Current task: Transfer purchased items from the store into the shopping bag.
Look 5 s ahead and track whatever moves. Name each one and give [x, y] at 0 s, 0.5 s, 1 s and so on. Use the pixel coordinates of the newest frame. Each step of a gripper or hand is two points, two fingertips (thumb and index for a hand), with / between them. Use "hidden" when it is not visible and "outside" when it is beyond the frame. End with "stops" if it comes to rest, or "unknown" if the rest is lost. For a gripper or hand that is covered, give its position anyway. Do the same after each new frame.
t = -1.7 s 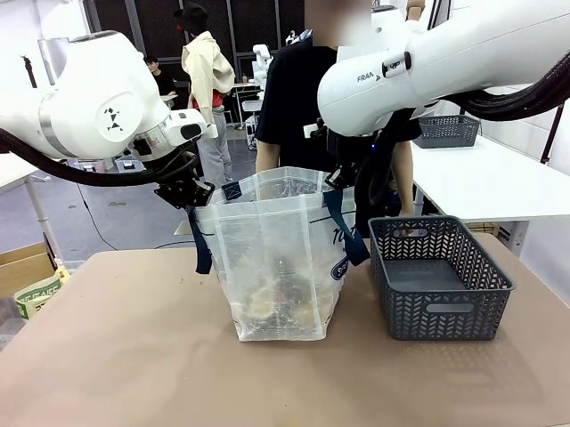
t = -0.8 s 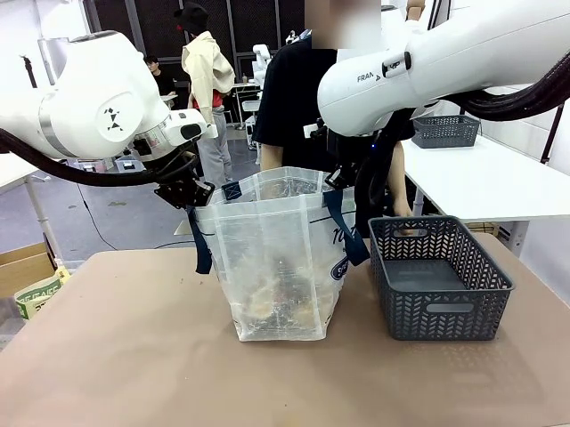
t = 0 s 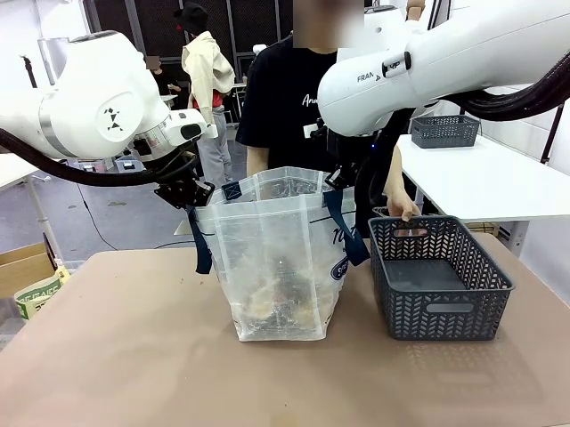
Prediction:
translucent shopping bag with navy handles: [277, 254] [276, 256] [275, 258] [277, 261] [278, 262] [279, 265] [280, 264] [282, 266] stops
dark gray plastic basket: [438, 278] [445, 210] [452, 164] [470, 160] [495, 165] [506, 166] stops
hand on the left: outside outside [418, 156]/[428, 175] [442, 153]/[459, 167] [474, 154]/[492, 166] [476, 155]/[492, 162] [371, 238]/[367, 249] [370, 240]/[364, 251] [395, 238]/[389, 250] [397, 238]/[392, 250] [390, 239]/[384, 251]
hand on the right: [405, 220]/[419, 231] [406, 181]/[409, 191] [412, 153]/[408, 163] [429, 148]/[426, 157] outside [449, 146]/[440, 155] outside outside outside outside outside
robot's left gripper: [204, 222]/[203, 222] [204, 222]/[204, 222] [201, 226]/[200, 226] [210, 227]/[209, 227] [212, 228]/[212, 228] [215, 237]/[215, 237] [219, 233]/[219, 233] [243, 222]/[242, 222] [245, 222]/[244, 222] [251, 221]/[250, 221] [256, 221]/[256, 221]
robot's right gripper: [349, 208]/[349, 208] [349, 208]/[349, 208] [349, 213]/[348, 213] [339, 212]/[339, 212] [334, 208]/[333, 208] [319, 208]/[318, 208] [315, 207]/[314, 207] [291, 207]/[291, 207] [287, 205]/[287, 205] stops

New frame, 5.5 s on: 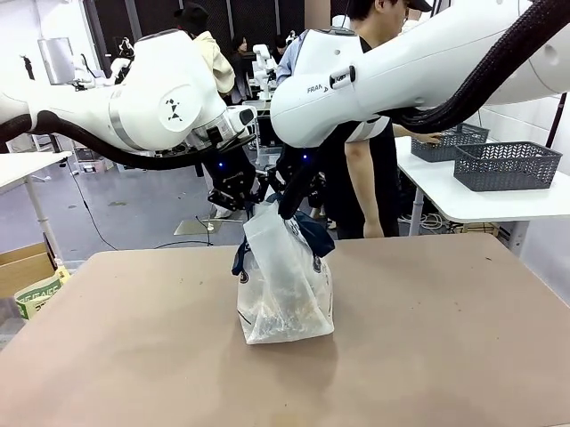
dark gray plastic basket: [449, 142] [465, 146] [475, 149] stops
hand on the left: [382, 239]/[376, 251] [382, 239]/[376, 251] [382, 239]/[376, 251] [382, 239]/[376, 251] [379, 239]/[372, 250] [375, 238]/[369, 250] [395, 227]/[388, 237] outside outside outside outside
hand on the right: [439, 141]/[443, 135] [449, 146]/[454, 139] [442, 149]/[444, 147] [416, 149]/[411, 159] outside outside outside outside outside outside outside
robot's left gripper: [258, 221]/[258, 221] [259, 221]/[258, 221] [271, 217]/[252, 223] [282, 209]/[248, 225] [286, 202]/[250, 222] [288, 199]/[252, 219] [291, 198]/[256, 218] [294, 199]/[259, 219] [296, 194]/[262, 216] [294, 208]/[258, 225] [284, 219]/[252, 228]

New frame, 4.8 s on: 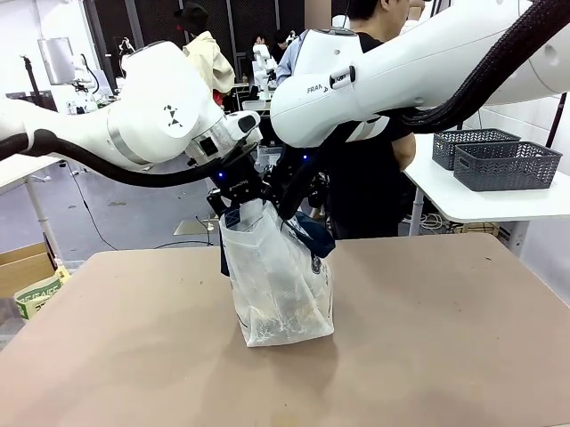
hand on the left: outside outside outside [401, 213]/[395, 222] [405, 213]/[399, 221] [410, 211]/[402, 219] [411, 210]/[403, 218] stops
robot's left gripper: [288, 217]/[251, 229] [281, 221]/[259, 227] [273, 224]/[270, 225] stops
robot's right gripper: [287, 209]/[286, 209] [287, 209]/[286, 209] [286, 209]/[285, 209] [286, 209]/[285, 209] [290, 208]/[282, 207] [308, 200]/[281, 192] [333, 191]/[295, 176] [368, 190]/[338, 190] [393, 191]/[374, 201] stops

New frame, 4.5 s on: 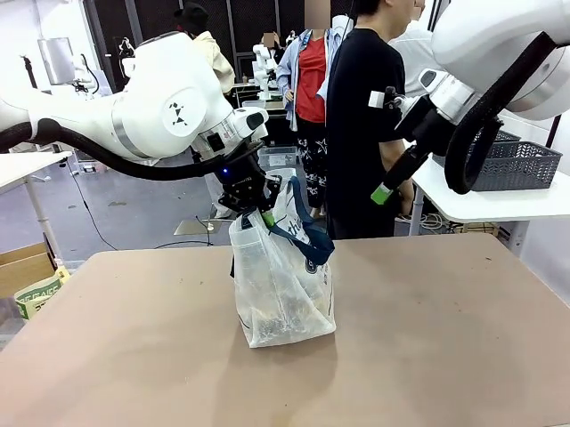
translucent shopping bag with navy handles: [282, 265] [281, 264] [280, 263] [248, 258] [202, 248] [147, 247] [93, 259] [76, 275] [70, 288] [69, 286] [65, 281]
robot's left gripper: [272, 225]/[271, 225] [272, 225]/[271, 225] [268, 226]/[267, 226] [240, 215]/[239, 215] [202, 196]/[201, 196] [136, 187]/[135, 187] [82, 205]/[81, 205] [53, 229]/[52, 229] [51, 243]/[50, 243] [53, 239]/[52, 239] [45, 233]/[45, 233]

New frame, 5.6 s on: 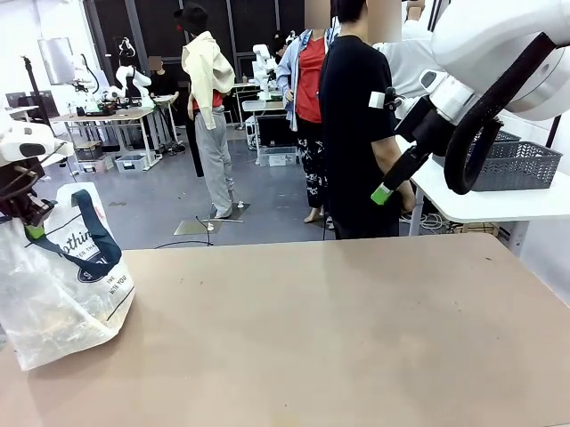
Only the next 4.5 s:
robot's left gripper: [37, 235]/[36, 235] [38, 235]/[36, 235] [43, 227]/[25, 220] [47, 213]/[10, 201] [50, 207]/[10, 196] [53, 208]/[13, 199] [73, 198]/[45, 192] [91, 181]/[87, 171] [114, 191]/[120, 172] [117, 198]/[125, 179]

